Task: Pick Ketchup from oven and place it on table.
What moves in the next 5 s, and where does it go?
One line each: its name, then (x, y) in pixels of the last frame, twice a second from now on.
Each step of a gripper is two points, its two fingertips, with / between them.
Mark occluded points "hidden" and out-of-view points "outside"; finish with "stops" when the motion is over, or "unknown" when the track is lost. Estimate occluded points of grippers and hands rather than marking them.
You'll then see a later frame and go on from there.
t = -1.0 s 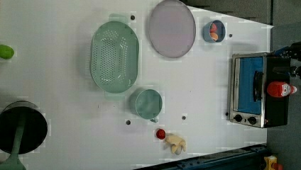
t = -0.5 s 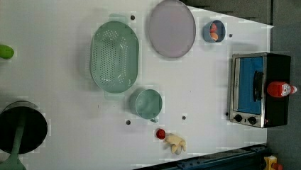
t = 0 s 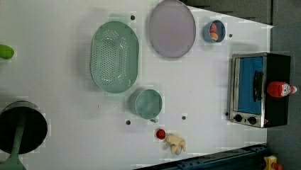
red ketchup bottle: (281, 89) (281, 89) (281, 89) (282, 87) (281, 87) hidden hidden (277, 69) (220, 82) (206, 90) (196, 89)
black robot gripper: outside outside (291, 80)/(291, 100) (284, 78)/(284, 98) (280, 79)/(281, 96) outside outside outside (218, 74)/(229, 89) (205, 82)/(212, 96) (195, 82)/(203, 97)

